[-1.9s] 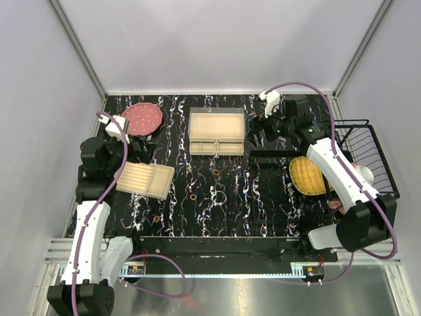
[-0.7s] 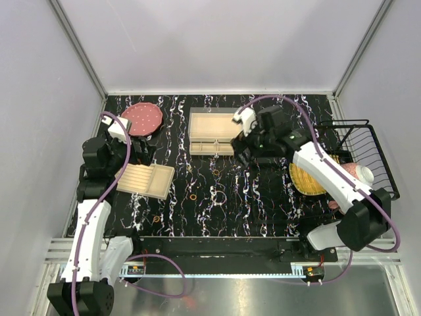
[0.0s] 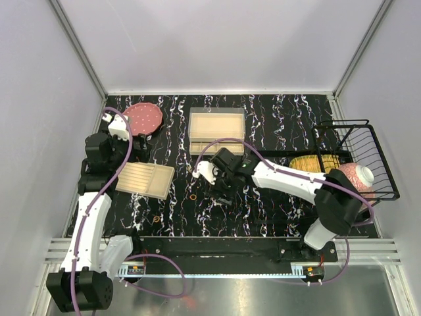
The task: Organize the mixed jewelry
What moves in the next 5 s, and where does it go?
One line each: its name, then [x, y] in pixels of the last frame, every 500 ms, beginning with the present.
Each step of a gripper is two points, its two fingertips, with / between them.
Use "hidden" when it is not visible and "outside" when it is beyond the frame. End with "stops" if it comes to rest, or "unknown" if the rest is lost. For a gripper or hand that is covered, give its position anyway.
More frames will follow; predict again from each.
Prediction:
silver bracelet: [219, 197] hidden hidden hidden hidden hidden hidden hidden hidden hidden [160, 182]
robot's left gripper: [129, 141]/[151, 145] [128, 143]/[151, 147] [127, 143]/[150, 148] [125, 144]/[148, 149] [111, 149]/[135, 150] [92, 161]/[115, 157] [87, 168]/[109, 162] [89, 167]/[110, 161] [89, 167]/[110, 161] [90, 167]/[111, 161] [98, 157]/[118, 154]
robot's right gripper: [221, 202]/[225, 187] [219, 209]/[222, 196] [217, 207]/[218, 200] [214, 202]/[214, 202] [189, 182]/[189, 182] [169, 182]/[169, 182] [161, 182]/[161, 182] [160, 187]/[160, 187] [159, 187]/[159, 184] [158, 188]/[159, 183] [162, 179]/[163, 173]

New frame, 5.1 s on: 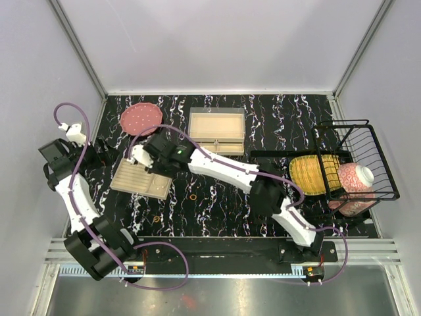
robot's left gripper: [100, 154]/[119, 151] [138, 149]/[156, 156] [170, 159]/[184, 169] [178, 158]/[189, 167] [183, 160]/[191, 166] [185, 163]/[190, 167] [187, 165]/[191, 168] [189, 165]/[191, 167] [190, 166]/[190, 166] [193, 162]/[193, 162] [195, 142]/[195, 142]
robot's right gripper: [166, 172]/[167, 167] [216, 161]/[219, 156] [232, 160]/[235, 156] [233, 163]/[236, 160] [232, 162]/[234, 159] [233, 162]/[235, 160] [234, 163]/[236, 160] [235, 163]/[236, 161] [236, 162]/[237, 160] [237, 158]/[239, 156] [222, 153]/[226, 148]

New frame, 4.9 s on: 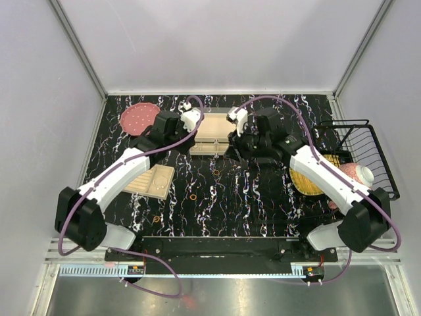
robot's left gripper: [195, 143]/[195, 143] [194, 139]/[194, 139] [195, 139]/[195, 139] [195, 139]/[195, 139] [195, 140]/[195, 140] [196, 140]/[196, 140] [194, 139]/[197, 141] [189, 134]/[196, 141] [200, 144]/[203, 149] stops
robot's right gripper: [225, 155]/[229, 150] [207, 147]/[211, 143] [201, 143]/[205, 141] [199, 141]/[202, 139] [198, 142]/[200, 140] [198, 142]/[199, 142] [198, 143]/[198, 143] [203, 145]/[203, 145] stops

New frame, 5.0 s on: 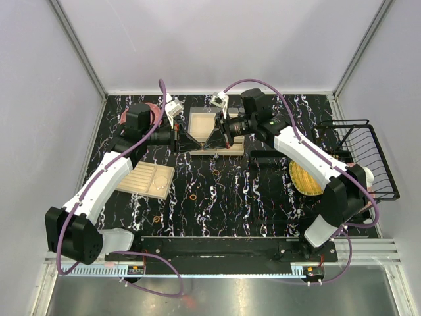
robot's left gripper: [202, 147]/[202, 147] [200, 147]/[200, 147] [167, 146]/[167, 146] [135, 159]/[135, 159] [128, 163]/[128, 163] [130, 167]/[130, 167] [129, 167]/[129, 167] [129, 168]/[129, 168] [130, 169]/[130, 169] [129, 167]/[129, 170] [127, 161]/[127, 166]
robot's right gripper: [203, 147]/[203, 147] [204, 150]/[206, 146] [214, 145]/[216, 140] [224, 159]/[226, 155] stops

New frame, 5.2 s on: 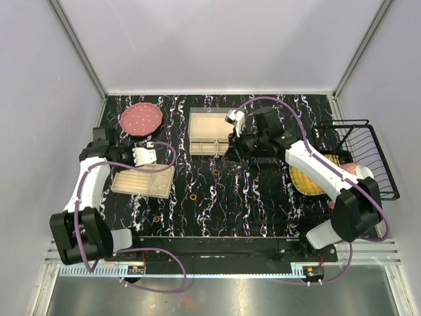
robot's left gripper: [133, 157]/[134, 163] [171, 177]/[171, 184] [191, 188]/[191, 193] [198, 175]/[201, 181] [211, 167]/[214, 171] [213, 167]/[217, 171] [214, 166]/[218, 170] [213, 168]/[217, 172] [214, 168]/[217, 170] [216, 169]/[216, 169] [212, 162]/[212, 162]
robot's right gripper: [223, 159]/[226, 155] [225, 156]/[228, 153] [243, 144]/[247, 141] [244, 145]/[248, 143] [256, 138]/[261, 136] [263, 134]/[268, 132] [263, 134]/[268, 133] [263, 134]/[267, 133] [263, 135]/[268, 133] [263, 134]/[268, 133] [251, 139]/[256, 137]

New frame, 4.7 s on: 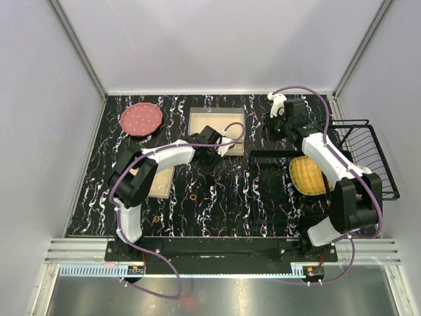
gold ring: [212, 173] hidden hidden hidden hidden hidden hidden [220, 144] [219, 147] [217, 150] [216, 151]
robot's left gripper: [213, 171]/[213, 171] [212, 147]/[212, 147] [214, 142]/[214, 142] [216, 142]/[216, 142] [216, 141]/[216, 141] [217, 142]/[217, 142] [217, 142]/[217, 142] [207, 135]/[215, 144] [216, 148]/[219, 156] [215, 148]/[217, 156] [215, 146]/[217, 153]
robot's right gripper: [261, 135]/[266, 133] [243, 144]/[247, 141] [232, 145]/[236, 142] [223, 143]/[227, 141] [220, 146]/[223, 144] [219, 146]/[221, 144] [219, 145]/[219, 145] [223, 148]/[223, 148] [220, 149]/[220, 149] stops

